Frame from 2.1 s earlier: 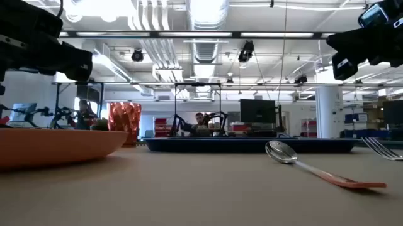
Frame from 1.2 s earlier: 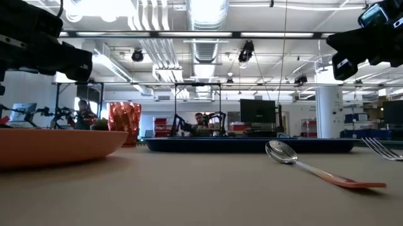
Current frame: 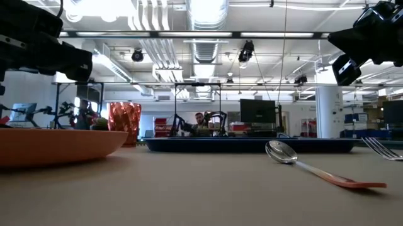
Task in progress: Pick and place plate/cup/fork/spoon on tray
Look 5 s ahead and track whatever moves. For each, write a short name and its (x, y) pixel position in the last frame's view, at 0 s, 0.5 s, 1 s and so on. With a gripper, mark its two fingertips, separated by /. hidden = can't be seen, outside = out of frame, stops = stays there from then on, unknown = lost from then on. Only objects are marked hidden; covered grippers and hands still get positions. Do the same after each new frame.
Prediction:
left gripper: (91, 55)/(85, 78) (96, 41)/(86, 69) (92, 15)/(85, 57) (88, 0)/(84, 58) outside outside (108, 28)/(105, 33) (120, 62)/(117, 65) (133, 85)/(128, 86) (126, 101)/(128, 99) (124, 110)/(128, 107)
right gripper: (328, 38)/(341, 84) (324, 32)/(341, 82) (321, 23)/(339, 76) (323, 19)/(341, 66) (337, 0)/(347, 23) outside outside outside outside outside outside

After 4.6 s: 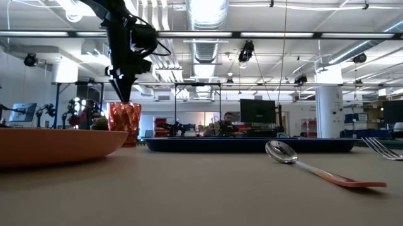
shiny copper textured cup: (124, 124) (124, 124) (124, 124) (133, 116) (152, 105) (174, 106) (178, 121) (182, 121) (187, 120) (186, 122) (186, 123)
left gripper: (124, 104)/(128, 102) (124, 111)/(128, 109) (125, 119)/(127, 116) (133, 105)/(135, 103) (150, 94)/(152, 92) (169, 97)/(171, 94) (172, 109)/(174, 107) (176, 109)/(178, 107) (179, 105)/(181, 102) (174, 86)/(178, 83) (170, 67)/(174, 65)

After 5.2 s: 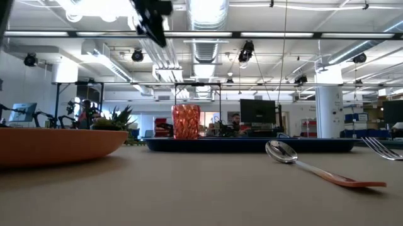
metal fork with orange handle: (392, 154) (392, 154) (392, 154) (392, 154) (392, 154) (388, 154) (384, 155) (355, 136) (310, 103) (299, 94) (305, 102)
right gripper: outside (309, 6)/(314, 13) (388, 26)/(395, 25) outside outside outside outside outside (293, 97)/(297, 97) (294, 94)/(298, 93) (301, 103)/(304, 102)

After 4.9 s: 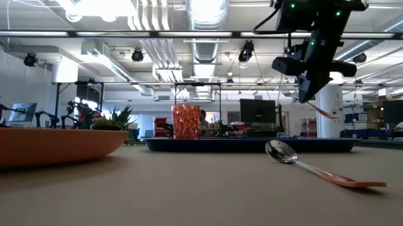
metal fork with orange handle: (305, 102) (306, 102) (306, 112) (307, 128) (307, 134) (306, 137) (306, 140) stops
right gripper: (300, 102)/(304, 102) (301, 104)/(305, 103) (303, 112)/(306, 112) (304, 129)/(308, 128) (305, 136)/(309, 135) (306, 139)/(312, 138) (306, 142)/(314, 141) (288, 125)/(295, 124) (271, 99)/(277, 99) (273, 73)/(280, 79) (301, 85)/(307, 88)

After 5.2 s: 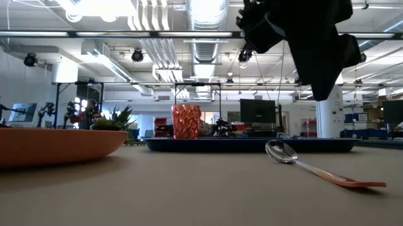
metal spoon with orange handle: (317, 168) (317, 168) (317, 168) (317, 168) (317, 168) (317, 168) (317, 168) (317, 168) (317, 168) (290, 128) (265, 84)
right gripper: (317, 100)/(324, 99) (296, 135)/(315, 144) (278, 142)/(304, 148) (292, 149)/(321, 152) (306, 155)/(335, 156) (305, 160)/(336, 160) (283, 158)/(317, 163) (269, 163)/(304, 164) (283, 165)/(303, 164) (265, 127)/(276, 126) (255, 85)/(259, 85)

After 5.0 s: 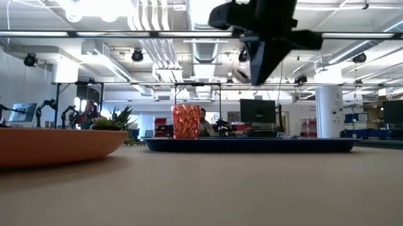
metal spoon with orange handle: (265, 84) (264, 84) (271, 94) (273, 117) (292, 129) (289, 134) (290, 140) stops
left gripper: outside outside outside outside outside outside outside outside outside (62, 13)/(61, 19) (57, 47)/(55, 58)
right gripper: (255, 85)/(259, 85) (258, 85)/(261, 85) (268, 95)/(271, 95) (269, 118)/(273, 117) (288, 129)/(292, 128) (286, 136)/(290, 135) (286, 142)/(291, 141) (285, 143)/(290, 142) (281, 143)/(291, 142) (230, 56)/(236, 59) outside

